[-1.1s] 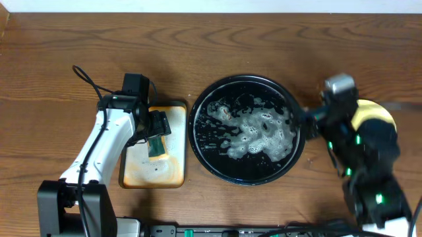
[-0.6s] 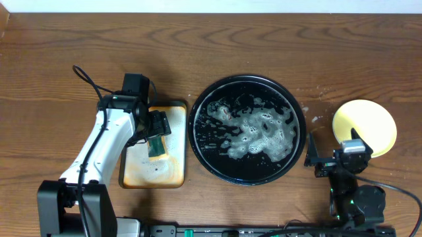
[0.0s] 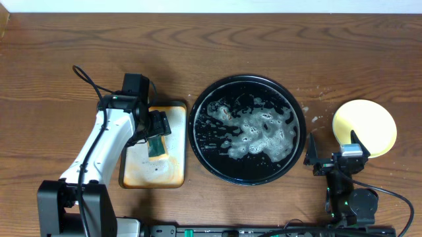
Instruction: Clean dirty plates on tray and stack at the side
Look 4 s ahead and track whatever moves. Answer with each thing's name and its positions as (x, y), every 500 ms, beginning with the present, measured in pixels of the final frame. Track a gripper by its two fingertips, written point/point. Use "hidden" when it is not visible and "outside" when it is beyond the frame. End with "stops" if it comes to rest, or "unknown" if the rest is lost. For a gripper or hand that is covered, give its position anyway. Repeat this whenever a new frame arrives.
robot's left gripper: (139, 139)/(165, 130) (139, 139)/(164, 130) (138, 138)/(164, 130) (123, 132)/(151, 123) (96, 118)/(128, 109) (99, 130)/(130, 124) (111, 138)/(139, 132) stops

